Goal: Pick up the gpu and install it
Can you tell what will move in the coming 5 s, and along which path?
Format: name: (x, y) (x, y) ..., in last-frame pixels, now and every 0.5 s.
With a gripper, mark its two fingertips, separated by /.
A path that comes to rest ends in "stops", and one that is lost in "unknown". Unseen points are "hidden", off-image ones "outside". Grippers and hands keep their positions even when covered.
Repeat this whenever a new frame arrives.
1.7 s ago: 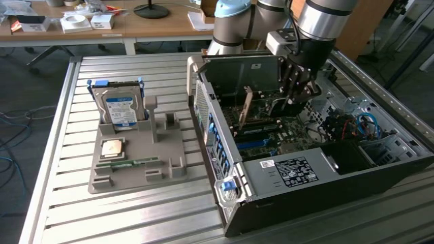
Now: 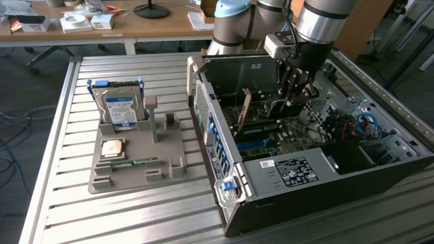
graphics card with metal bracket: (269, 110) (269, 110) (269, 110) (268, 111) (266, 112) (265, 114) (264, 116) (263, 118) stops
gripper: (282, 105)/(285, 109) (282, 105)/(285, 109) (281, 105)/(284, 110) (279, 106)/(282, 110) (278, 108)/(282, 112) (278, 110)/(281, 114) (276, 111)/(279, 116) (275, 113)/(278, 118) stops

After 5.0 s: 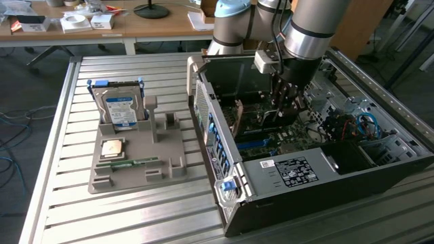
graphics card with metal bracket: (262, 120) (263, 121) (262, 122) (260, 122) (259, 124) (258, 125) (257, 126) stops
gripper: (275, 115)/(278, 120) (276, 116)/(279, 121) (276, 117)/(279, 122) (274, 118)/(277, 123) (272, 120)/(275, 125) (271, 122)/(273, 126) (269, 123)/(272, 128) stops

